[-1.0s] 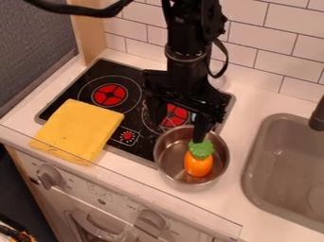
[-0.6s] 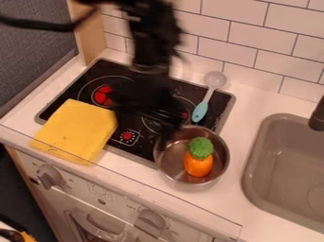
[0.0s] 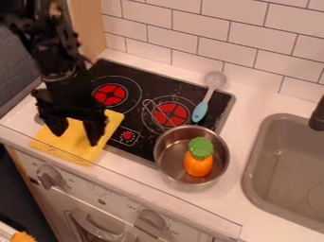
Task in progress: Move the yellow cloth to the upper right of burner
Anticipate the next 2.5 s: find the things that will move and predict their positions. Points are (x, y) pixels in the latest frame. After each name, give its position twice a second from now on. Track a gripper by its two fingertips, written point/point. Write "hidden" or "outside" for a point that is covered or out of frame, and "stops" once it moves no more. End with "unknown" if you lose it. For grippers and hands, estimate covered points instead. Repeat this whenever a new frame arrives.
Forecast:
yellow cloth: (77, 131) (78, 129) (82, 117) (92, 98) (104, 80) (109, 73)
black robot gripper: (59, 135)/(94, 145) (64, 120)/(98, 129) (74, 110)/(104, 117) (86, 91)/(114, 97) (98, 74)/(125, 78) (104, 68)/(131, 72)

